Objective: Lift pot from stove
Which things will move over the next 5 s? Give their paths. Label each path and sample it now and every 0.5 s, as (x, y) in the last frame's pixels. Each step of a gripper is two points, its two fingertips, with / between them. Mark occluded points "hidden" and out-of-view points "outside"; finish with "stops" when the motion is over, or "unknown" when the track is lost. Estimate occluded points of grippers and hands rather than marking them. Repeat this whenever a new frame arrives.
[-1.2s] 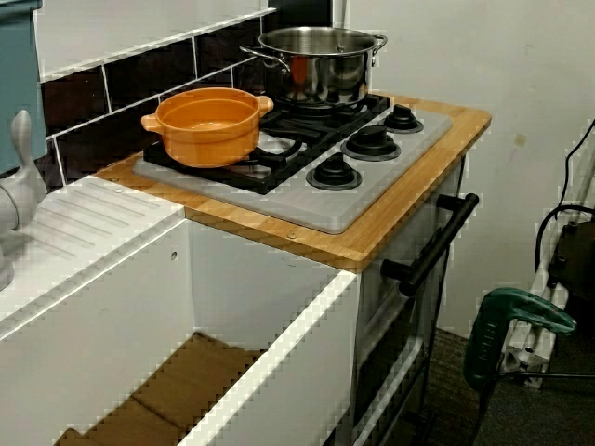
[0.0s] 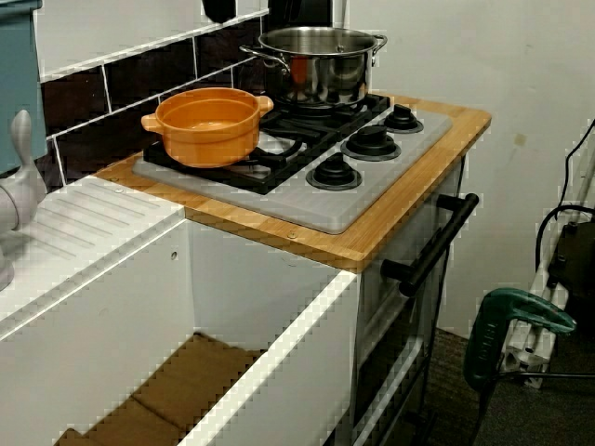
orange pot: (208, 127) (208, 127) (208, 127) (207, 129) (202, 138) (196, 147) (206, 109) (219, 59) (232, 9) hidden hidden
black robot gripper: (220, 21)/(283, 22) (197, 68)/(254, 72) (198, 96)/(253, 102) (206, 118)/(257, 125) (218, 134)/(256, 141) (230, 149)/(254, 157) (245, 109)/(265, 117) (261, 55)/(280, 62) (276, 1)/(294, 8) outside outside

